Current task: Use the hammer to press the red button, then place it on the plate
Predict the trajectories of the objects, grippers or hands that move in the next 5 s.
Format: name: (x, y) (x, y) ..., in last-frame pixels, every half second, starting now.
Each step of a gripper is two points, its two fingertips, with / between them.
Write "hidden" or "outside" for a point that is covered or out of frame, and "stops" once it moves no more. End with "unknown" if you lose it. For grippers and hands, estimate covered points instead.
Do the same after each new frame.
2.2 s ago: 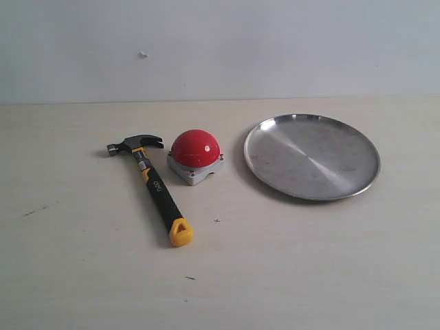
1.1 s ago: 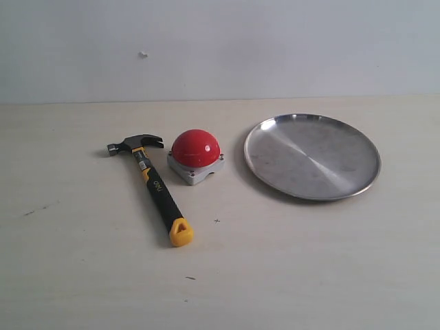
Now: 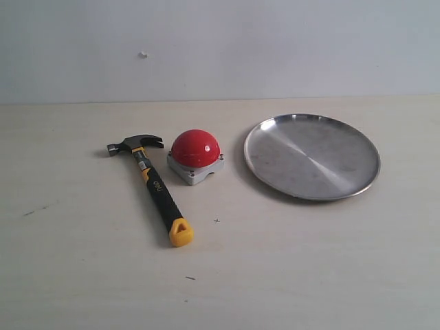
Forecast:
robot's left gripper: outside outside outside outside (135, 142)/(135, 142) (148, 148)/(148, 148) (148, 148)/(148, 147) (165, 127)/(165, 127) (170, 129)/(170, 129) (172, 131)/(172, 131) (108, 147)/(109, 147)

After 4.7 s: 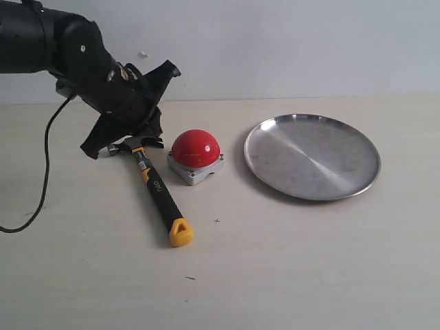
black and yellow claw hammer: (155, 186) (155, 186) (155, 186) (155, 186) (155, 186) (155, 186) (155, 186) (155, 186) (155, 186) (156, 193) (157, 201)
robot's left gripper: (157, 135)/(157, 134) (132, 157)/(132, 157) (130, 160)/(130, 160) (134, 150)/(134, 150) (140, 145)/(141, 145) (126, 166)/(151, 151) (120, 159)/(145, 143) (124, 168)/(148, 154) (128, 167)/(152, 152) (132, 165)/(147, 158) (123, 173)/(139, 167)

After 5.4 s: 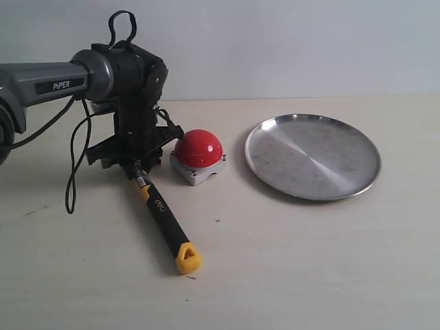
black and yellow claw hammer: (158, 207) (145, 219) (133, 231) (142, 249) (151, 268) (143, 272) (130, 273) (117, 273) (141, 264) (173, 247) (204, 225)
robot's left gripper: (125, 180)/(142, 175) (112, 184)/(130, 178) (96, 197)/(115, 188) (90, 222)/(110, 209) (111, 231)/(131, 219) (111, 231)/(131, 218) (106, 227)/(127, 216) (102, 224)/(124, 219) (133, 206)/(154, 200) (158, 183)/(179, 176) (177, 169)/(197, 161)

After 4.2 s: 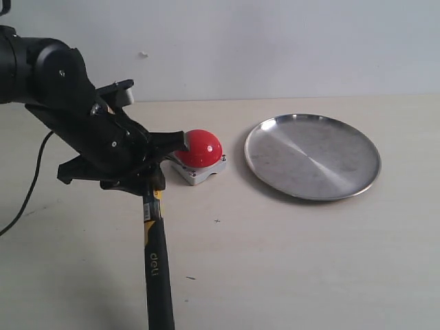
black and yellow claw hammer: (155, 260) (186, 238) (217, 217) (246, 195) (275, 175) (286, 174) (285, 186) (284, 198) stops
robot's left gripper: (143, 193)/(164, 188) (166, 176)/(186, 170) (191, 159)/(210, 150) (208, 141)/(226, 130) (231, 114)/(247, 102) (253, 124)/(267, 112) (250, 139)/(262, 127) stops
robot's right gripper: outside outside outside outside outside outside outside outside outside (348, 194)/(374, 186) (290, 232)/(317, 210)

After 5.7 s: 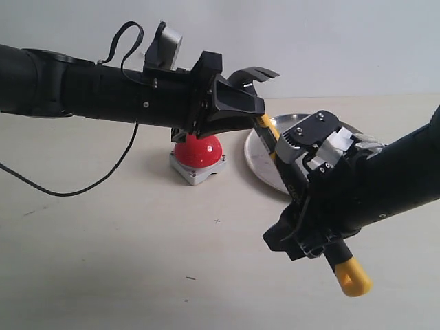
black and yellow claw hammer: (296, 181) (294, 179) (294, 177) (294, 172) (295, 160) (301, 152) (311, 136) (333, 124) (352, 117) (268, 120) (256, 146)
robot's left gripper: (257, 119)/(269, 106) (257, 118)/(269, 104) (255, 118)/(267, 104) (252, 113)/(263, 99) (249, 111)/(267, 86) (245, 118)/(264, 95) (248, 125)/(266, 104) (185, 112)/(185, 112) outside outside outside
robot's right gripper: (267, 245)/(292, 220) (269, 238)/(296, 213) (291, 231)/(304, 219) (290, 221)/(303, 210) (288, 205)/(301, 195) (290, 186)/(304, 177) (296, 163)/(311, 157) (314, 160)/(330, 154) (333, 127)/(351, 124) (260, 150)/(276, 145) (245, 178)/(260, 173)

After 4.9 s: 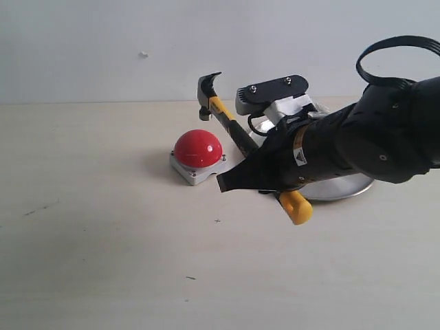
black and yellow claw hammer: (250, 148) (273, 141) (239, 131) (220, 127) (242, 132) (233, 131) (234, 114) (285, 58) (266, 107) (254, 140) (245, 163)
robot's right gripper: (244, 175)/(259, 169) (263, 167)/(279, 158) (228, 154)/(244, 148) (210, 157)/(225, 152) (233, 160)/(249, 156) (228, 163)/(244, 158) (228, 145)/(243, 140) (268, 73)/(285, 69) (273, 133)/(289, 127) (249, 189)/(264, 183) (240, 192)/(255, 186)

